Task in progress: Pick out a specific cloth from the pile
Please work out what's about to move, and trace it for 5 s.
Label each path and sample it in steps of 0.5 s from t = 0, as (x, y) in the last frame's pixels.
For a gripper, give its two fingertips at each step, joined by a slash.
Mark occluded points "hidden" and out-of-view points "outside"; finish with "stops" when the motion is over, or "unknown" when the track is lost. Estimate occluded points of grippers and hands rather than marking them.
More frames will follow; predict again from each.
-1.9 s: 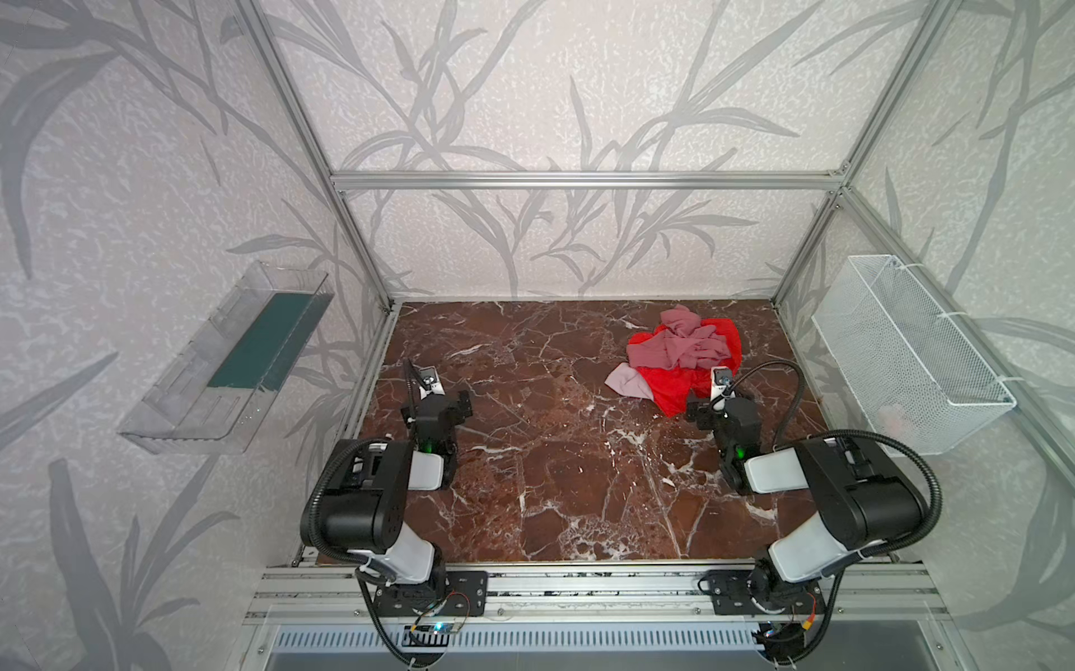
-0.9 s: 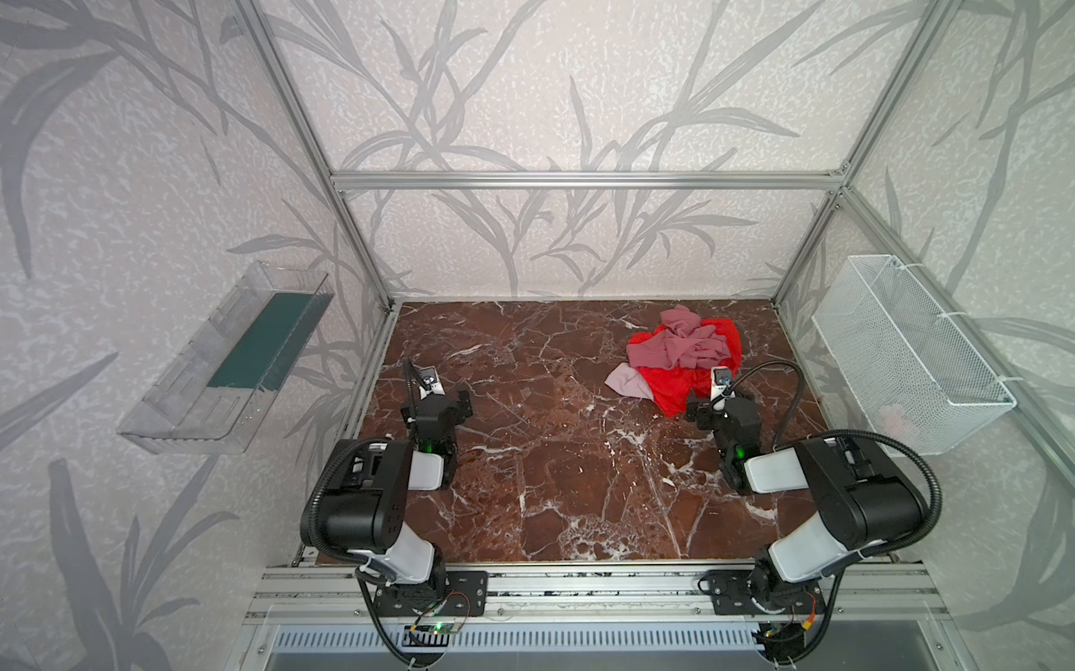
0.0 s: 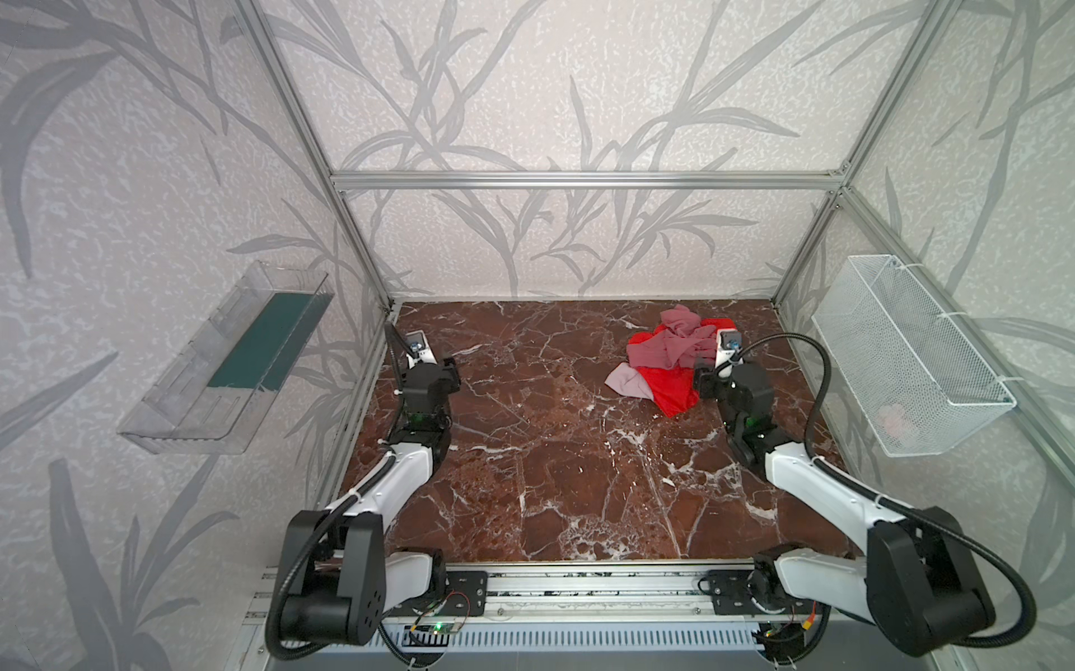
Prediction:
pale pink cloth: (638, 377) (638, 377) (638, 377) (638, 377) (638, 377) (642, 377) (651, 375) (661, 375) (658, 373) (649, 363) (629, 350)
right gripper: (697, 369)/(739, 372) (623, 399)/(652, 379) (608, 399)/(626, 378) (610, 395)/(623, 379) (613, 390)/(619, 384) (620, 385)/(625, 382) (644, 360)/(649, 357) (666, 331)/(671, 328) (674, 299)/(678, 295) (671, 269)/(673, 264) (647, 245)/(648, 239)

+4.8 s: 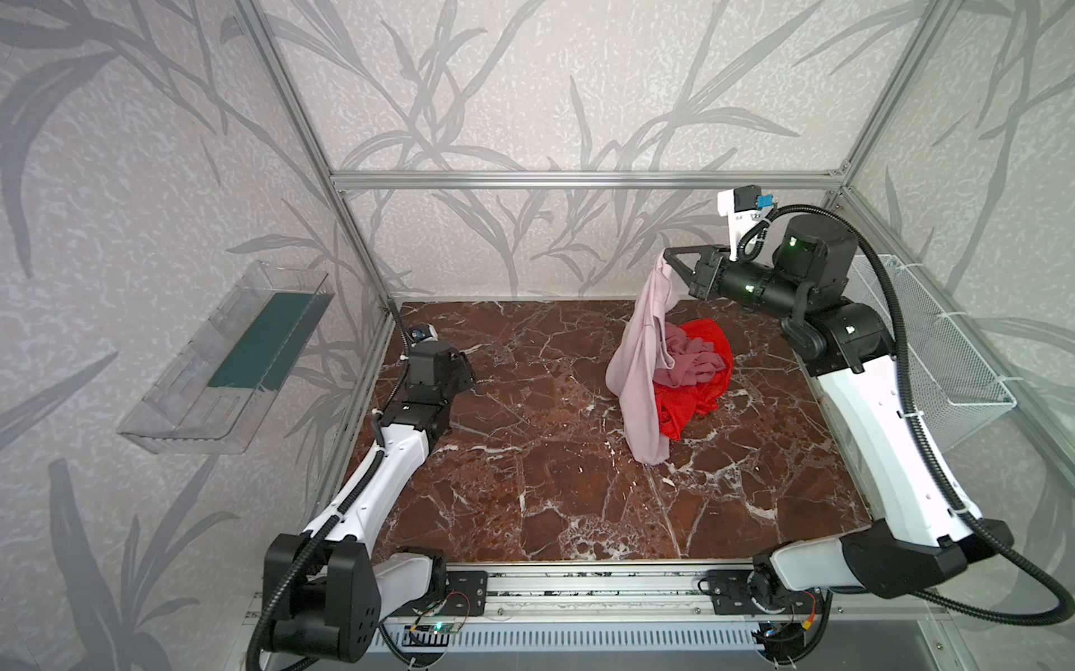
pale pink cloth: (642, 354) (614, 345) (576, 351) (529, 388) (514, 410) stops
left gripper: (428, 371)/(469, 366) (419, 368)/(462, 363) (408, 368)/(453, 362) (396, 380)/(440, 371) (394, 385)/(439, 376) (419, 384)/(463, 378) (458, 395)/(499, 392) (498, 414)/(536, 416) (529, 446)/(563, 450) (545, 459)/(576, 464) (559, 462)/(579, 466)
right gripper: (663, 255)/(665, 250) (627, 233)/(628, 227) (580, 230)/(580, 224) (505, 274)/(505, 269) (463, 316)/(464, 306) (489, 335)/(492, 321) (548, 353)/(555, 339) (614, 378)/(626, 364) (637, 384)/(651, 371) (652, 385)/(667, 372) (665, 385)/(680, 372)

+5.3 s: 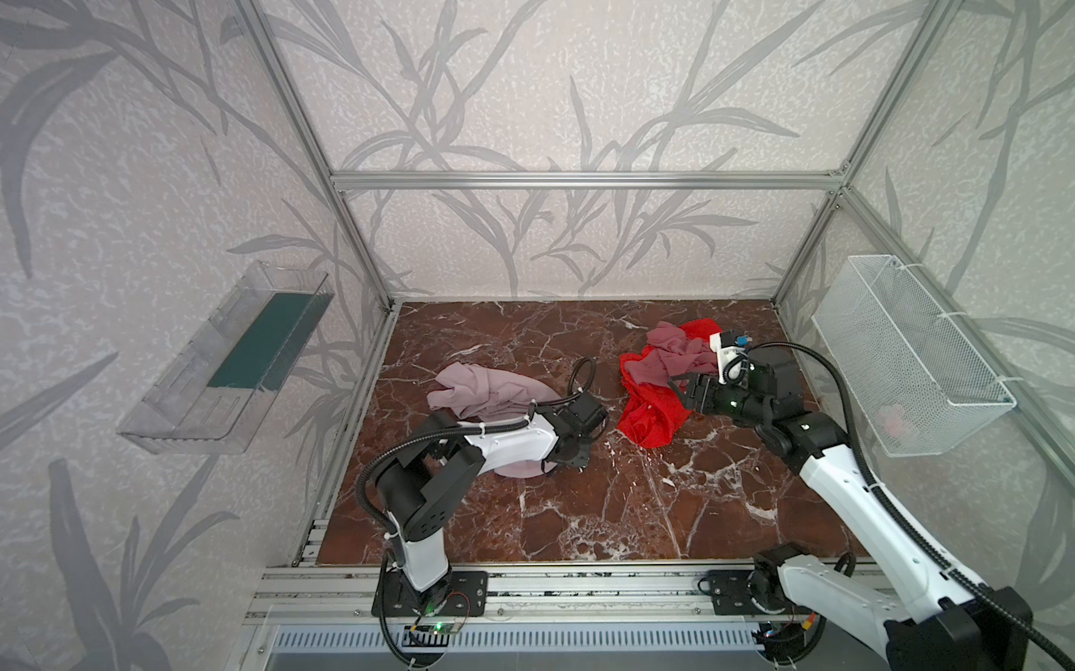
pale pink cloth: (512, 414) (509, 414) (529, 417) (539, 411) (522, 403) (514, 409) stops
left gripper: (568, 461)/(574, 463) (576, 448)/(583, 450) (579, 416)/(585, 417) (549, 371)/(556, 372) (504, 354)/(511, 356) (474, 371)/(480, 372) (450, 378)/(474, 380) (450, 381)/(480, 384) (484, 399)/(517, 403) (511, 450)/(541, 458) (516, 460)/(544, 465)

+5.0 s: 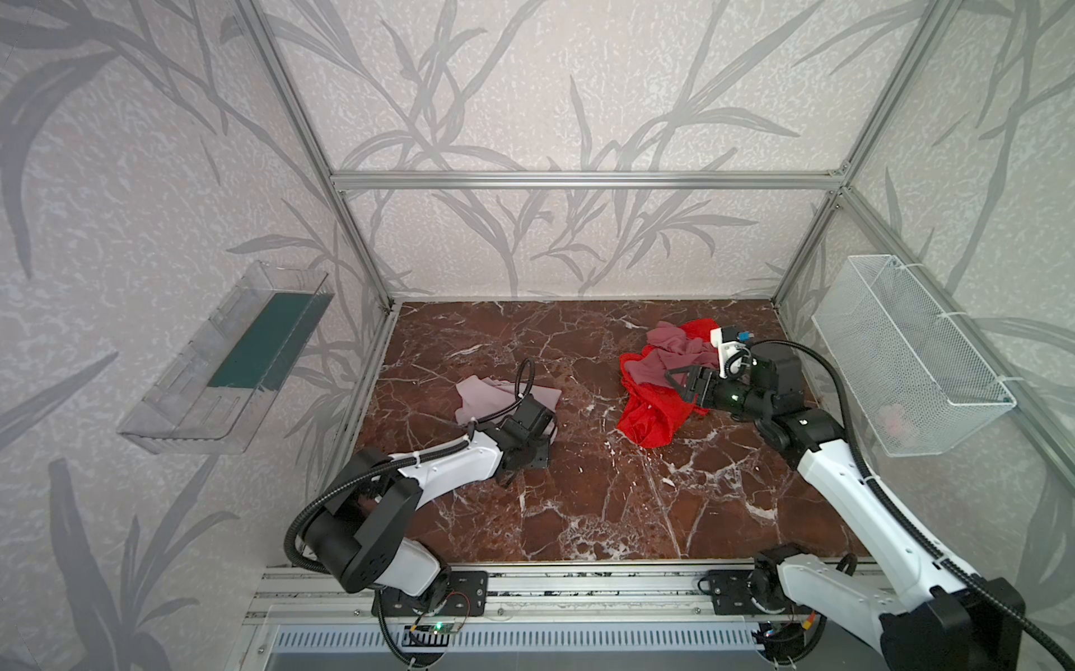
pale pink cloth: (509, 413) (509, 412) (507, 407) (504, 406) (502, 402) (500, 401) (499, 401) (499, 401) (499, 401) (473, 376) (459, 361)
left gripper: (516, 460)/(544, 465) (524, 453)/(531, 455) (522, 435)/(529, 437) (504, 406)/(511, 408) (482, 392)/(491, 391) (469, 400)/(489, 390) (464, 399)/(493, 388) (476, 413)/(508, 404) (499, 418)/(507, 414) (475, 388)/(489, 382) (467, 372)/(501, 362)

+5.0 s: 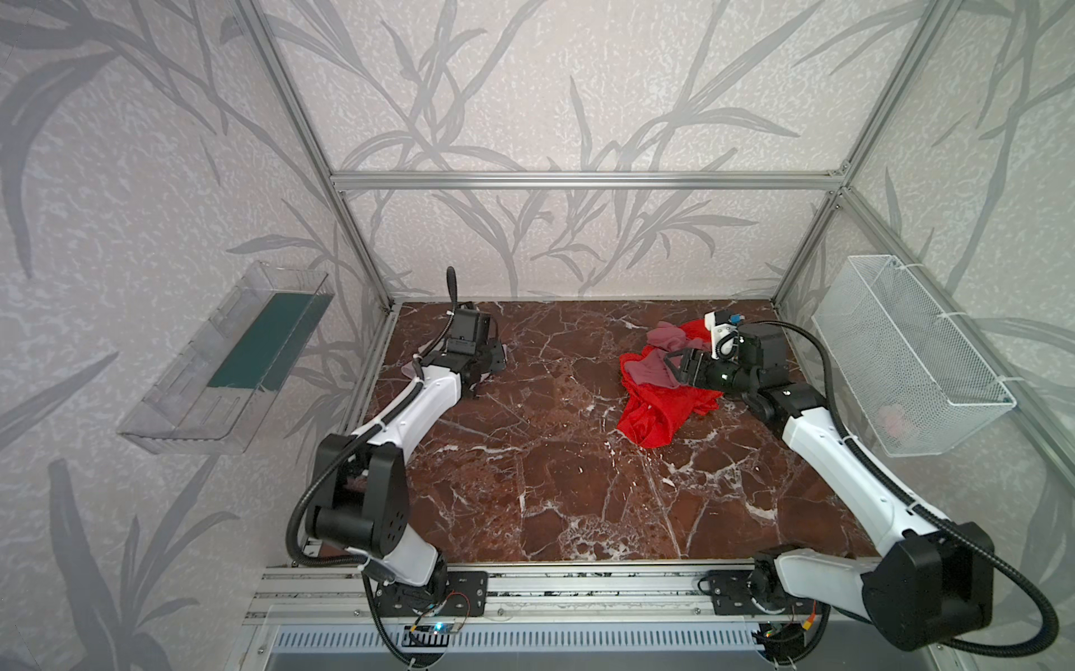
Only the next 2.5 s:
left gripper: (467, 372)/(501, 362) (447, 384)/(487, 379) (427, 401)/(472, 396) (420, 404)/(466, 397) stops
right gripper: (663, 359)/(682, 349) (697, 399)/(736, 396) stops

